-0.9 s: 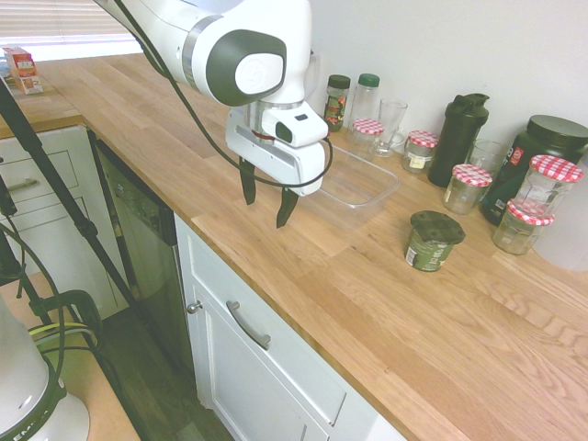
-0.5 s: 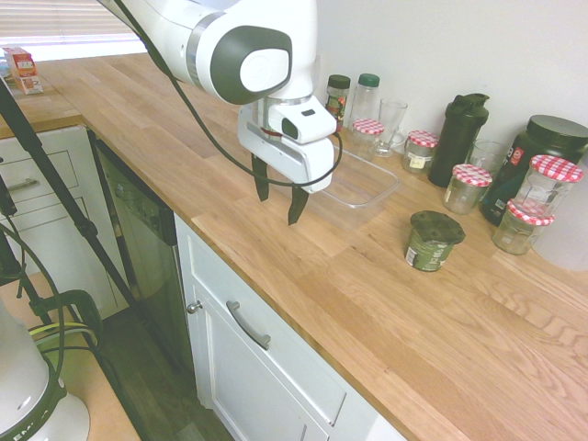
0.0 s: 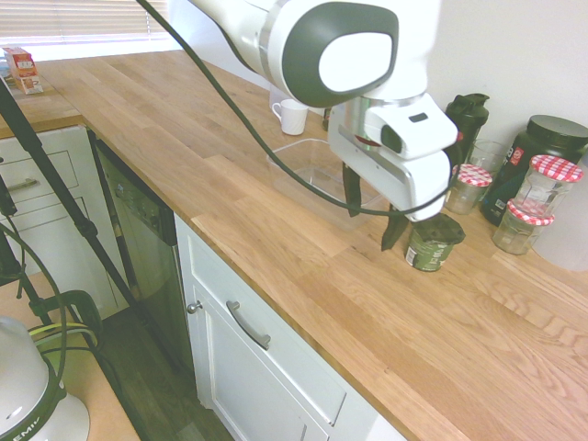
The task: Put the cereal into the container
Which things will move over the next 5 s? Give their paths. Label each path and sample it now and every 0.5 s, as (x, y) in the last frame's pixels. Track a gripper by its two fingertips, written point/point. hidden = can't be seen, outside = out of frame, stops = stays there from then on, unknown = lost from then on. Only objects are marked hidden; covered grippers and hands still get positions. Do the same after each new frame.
green cereal cup: (433, 241) (433, 241) (433, 241) (433, 241) (434, 242) (433, 217) (400, 141) (347, 153) (358, 175) (361, 180) (362, 183)
gripper: (386, 244)/(355, 213) (412, 270)/(383, 239) (423, 271)/(397, 241) (433, 266)/(408, 238) (441, 264)/(417, 235) (449, 249)/(427, 223) (404, 149)/(381, 132) (355, 175)/(335, 162) (370, 195)/(352, 180) (371, 195)/(352, 180) (372, 200)/(350, 183)

